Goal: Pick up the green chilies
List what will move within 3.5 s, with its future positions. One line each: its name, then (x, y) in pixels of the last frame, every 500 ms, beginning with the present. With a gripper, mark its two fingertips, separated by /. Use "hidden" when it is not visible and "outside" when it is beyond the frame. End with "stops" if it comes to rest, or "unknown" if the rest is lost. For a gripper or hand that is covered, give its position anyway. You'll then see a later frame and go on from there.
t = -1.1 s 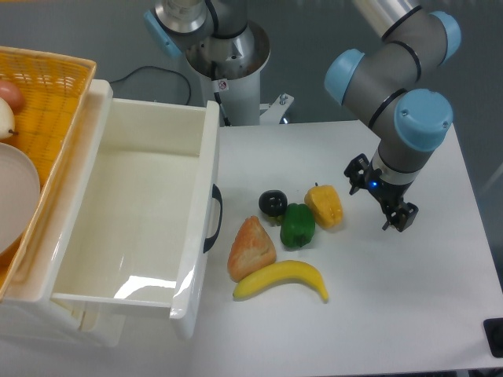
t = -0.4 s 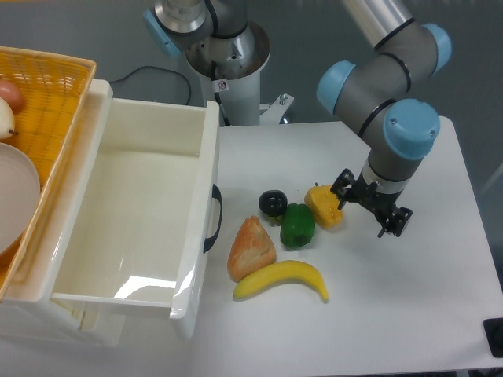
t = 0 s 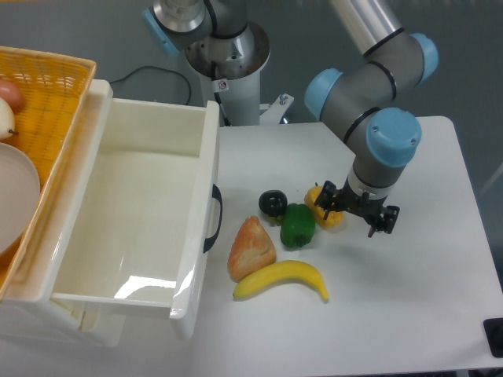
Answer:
green bell pepper: (298, 226) (298, 226) (298, 226) (298, 226) (298, 226) (302, 228) (310, 231) (331, 236)
gripper: (370, 232)/(329, 216) (349, 230)/(308, 223) (324, 225)/(284, 219) (318, 226)/(279, 220) (319, 228)/(281, 222) (313, 229)/(286, 225) (314, 231)/(299, 228) (345, 237)/(328, 235)

